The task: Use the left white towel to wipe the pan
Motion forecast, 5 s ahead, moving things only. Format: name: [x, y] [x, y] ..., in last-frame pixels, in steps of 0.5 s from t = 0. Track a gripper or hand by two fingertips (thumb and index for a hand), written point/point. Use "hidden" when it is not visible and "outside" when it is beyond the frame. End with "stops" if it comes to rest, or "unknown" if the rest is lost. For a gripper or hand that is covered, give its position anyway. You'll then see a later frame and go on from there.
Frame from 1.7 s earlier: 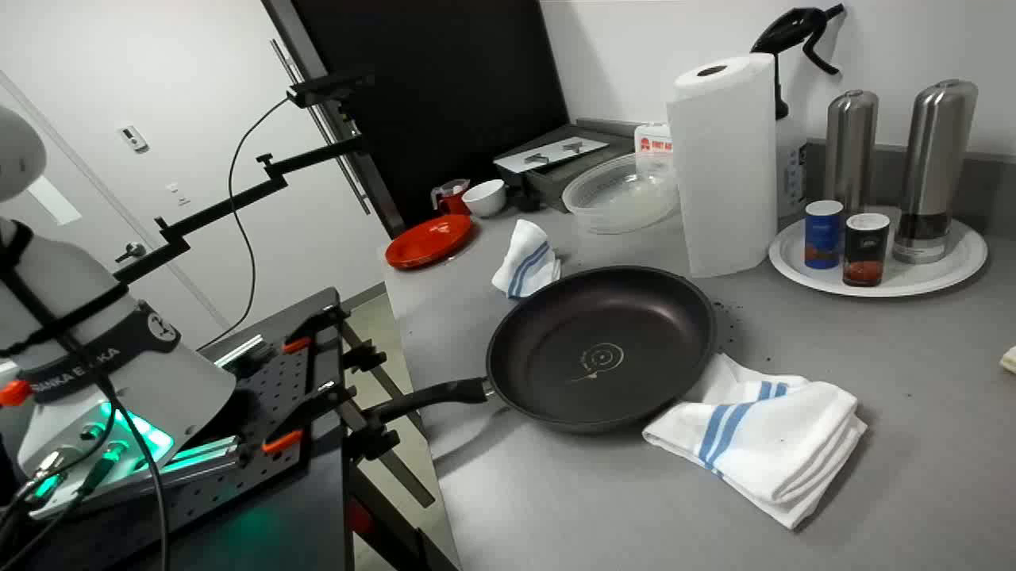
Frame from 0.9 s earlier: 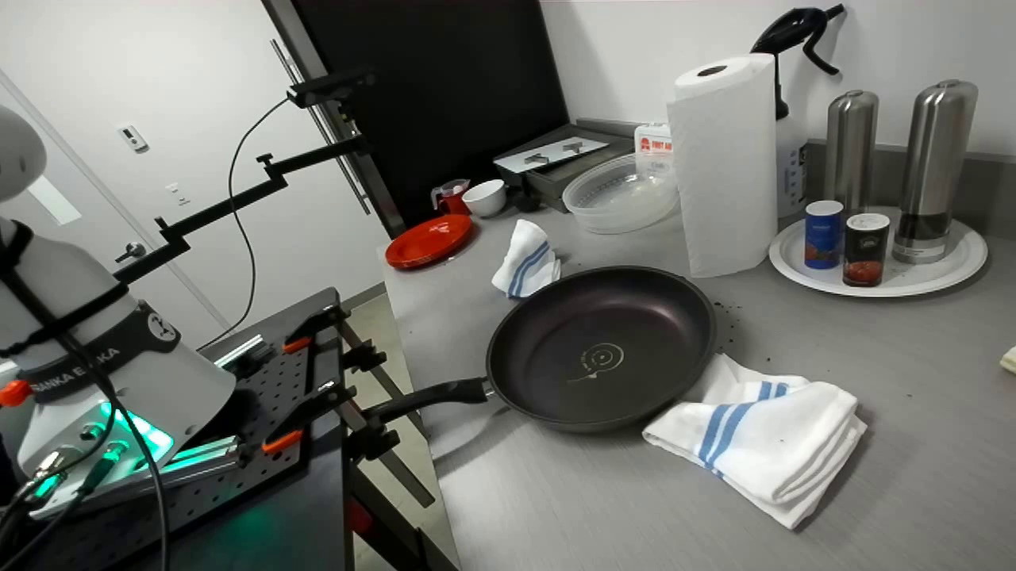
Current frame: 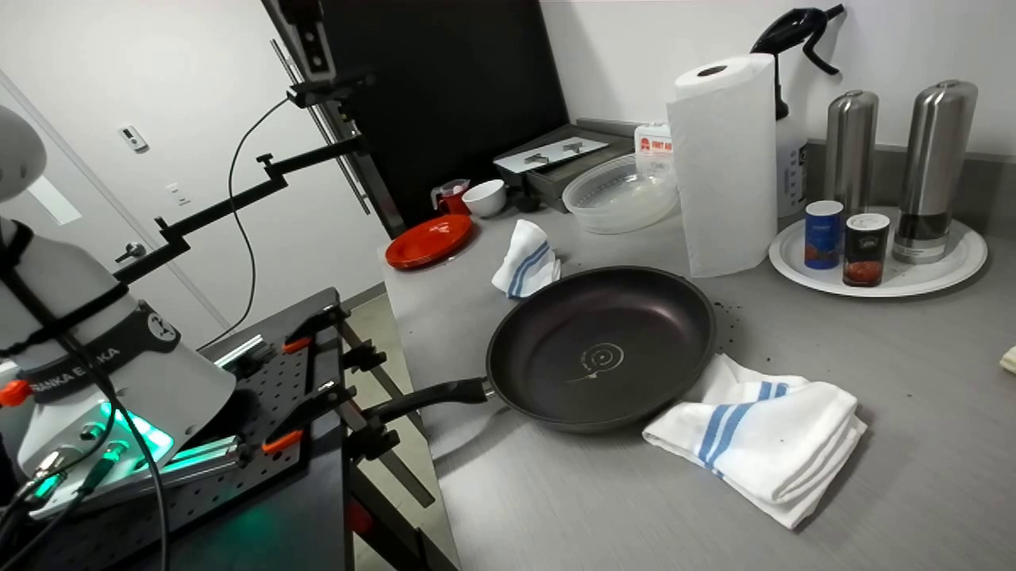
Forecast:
human hand: outside outside outside [148, 255]/[161, 259] [180, 254]/[192, 257] [193, 246]/[205, 249] [206, 243]/[217, 245] [217, 247]/[226, 248] [226, 253]/[235, 253] [234, 255]/[244, 254] [238, 251]/[248, 250]
gripper: [325, 80]/[321, 59] [397, 155]/[384, 128] [421, 202]/[402, 180] [441, 223]/[422, 204] [469, 239]/[450, 221] [499, 239]/[478, 221] [511, 243]/[489, 226] [521, 250]/[499, 232] [525, 259]/[503, 241] [520, 275]/[499, 256] [514, 277]/[495, 258]

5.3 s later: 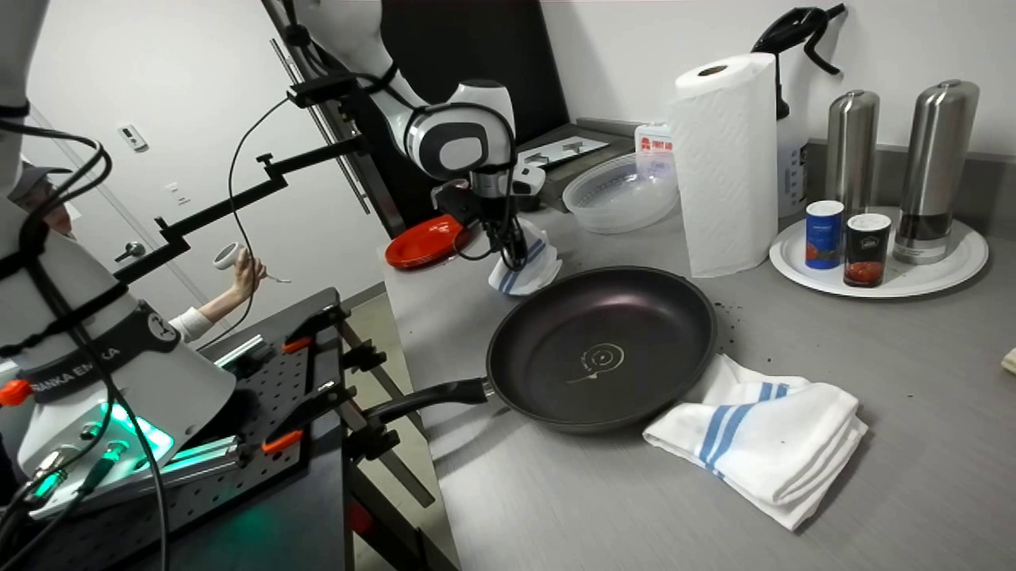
white towel with blue stripes: [525, 262] [525, 263] [527, 265] [529, 263] [537, 259] [543, 219] [549, 179] [581, 182] [606, 229] [608, 278] [633, 301]
human hand: [238, 252]/[248, 251] [238, 263]/[248, 261] [237, 268]/[246, 266] [224, 265]/[235, 265] [157, 270]/[168, 268] outside outside outside outside outside outside
gripper: [517, 270]/[497, 252] [525, 273]/[506, 254] [528, 279]/[519, 270] [529, 276]/[526, 272] [536, 272]/[532, 269] [547, 241]/[543, 238] [550, 186]/[546, 184] [585, 188]/[580, 185] [604, 242]/[599, 239] [608, 285]/[603, 282] [630, 309]/[625, 306]

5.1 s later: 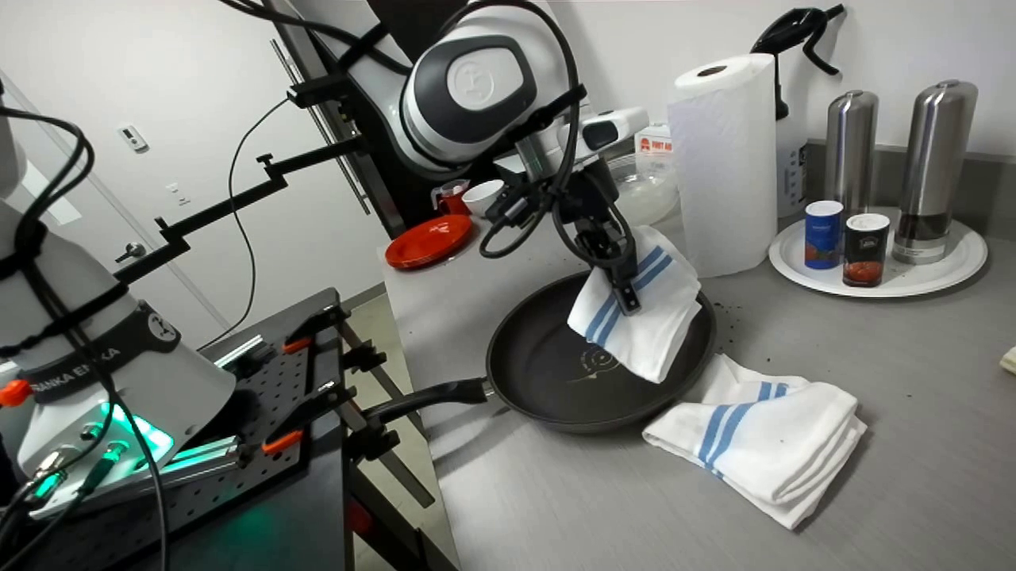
white towel with blue stripes: [637, 305] [639, 326] [641, 345] [640, 354] [648, 362] [629, 371] [601, 357] [571, 337] [554, 324] [568, 303] [575, 255]
human hand: outside outside outside outside outside outside outside [190, 328]/[209, 319] [187, 328]/[205, 319] [155, 304]/[170, 296] [120, 270]/[135, 265]
gripper: [634, 310]/[629, 308] [644, 328]/[639, 326] [637, 354]/[632, 351] [639, 369]/[635, 365] [652, 385]/[648, 380] [630, 396]/[627, 391] [600, 371]/[598, 366] [566, 346]/[564, 342] [549, 333]/[548, 329] [562, 318]/[562, 313] [576, 262]/[576, 258]

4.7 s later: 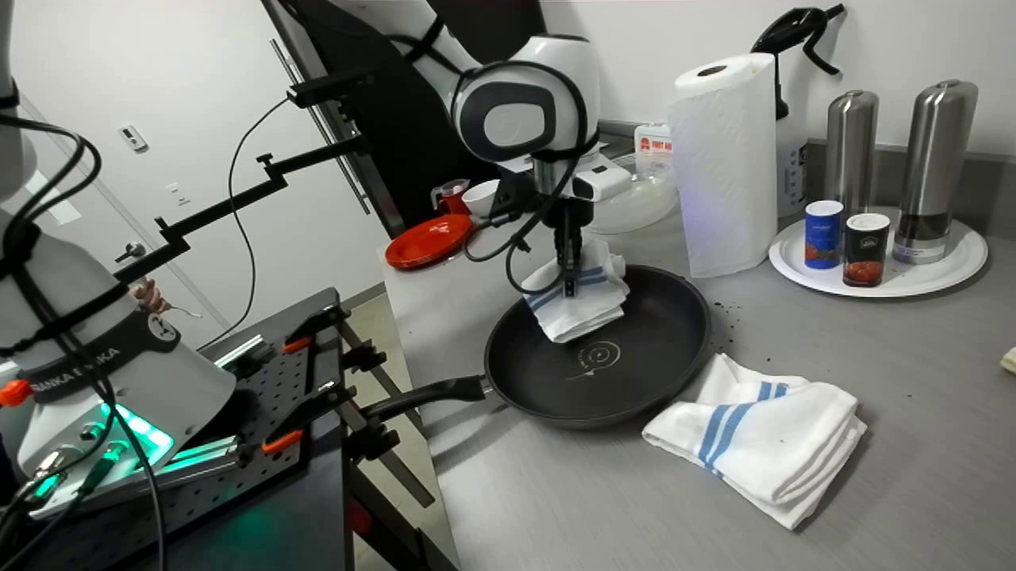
white towel with blue stripes: [576, 292] [570, 227] [495, 229] [440, 241] [430, 245] [451, 248] [481, 255] [512, 259] [529, 261] [530, 270] [530, 270]
human hand: [135, 289]/[149, 282] [112, 255]/[126, 252] [144, 250]/[159, 248] [172, 244]/[186, 244] [193, 242]/[205, 240] [211, 243]/[220, 241] [225, 247]/[235, 246] [216, 260]/[226, 256] [208, 263]/[217, 259] [185, 260]/[196, 255] [125, 249]/[138, 246]
gripper: [571, 297]/[570, 292] [570, 228]/[569, 224] [498, 223]/[497, 220] [432, 252]/[430, 249] [428, 251]/[426, 248] [448, 255]/[445, 252] [482, 259]/[479, 256] [513, 263]/[511, 260] [531, 270]/[526, 265] [533, 273]/[518, 260] [514, 268]/[498, 253]

